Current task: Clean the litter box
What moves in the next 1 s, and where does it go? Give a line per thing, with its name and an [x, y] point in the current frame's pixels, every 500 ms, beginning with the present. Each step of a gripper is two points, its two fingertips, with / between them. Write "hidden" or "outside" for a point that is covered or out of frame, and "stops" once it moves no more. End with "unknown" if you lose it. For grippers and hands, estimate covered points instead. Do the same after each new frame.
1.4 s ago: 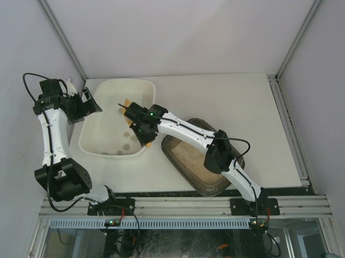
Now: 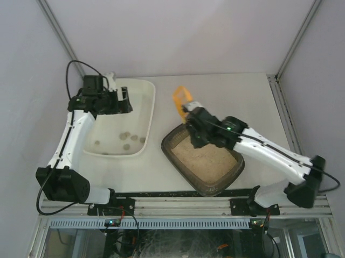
orange litter scoop: [187, 109] [198, 133] [199, 155]
robot's left gripper: [112, 110]/[131, 109] [123, 105]/[142, 105] [120, 107]/[139, 107]
robot's right gripper: [192, 142]/[195, 141] [205, 170]/[208, 169] [204, 182]/[206, 181]

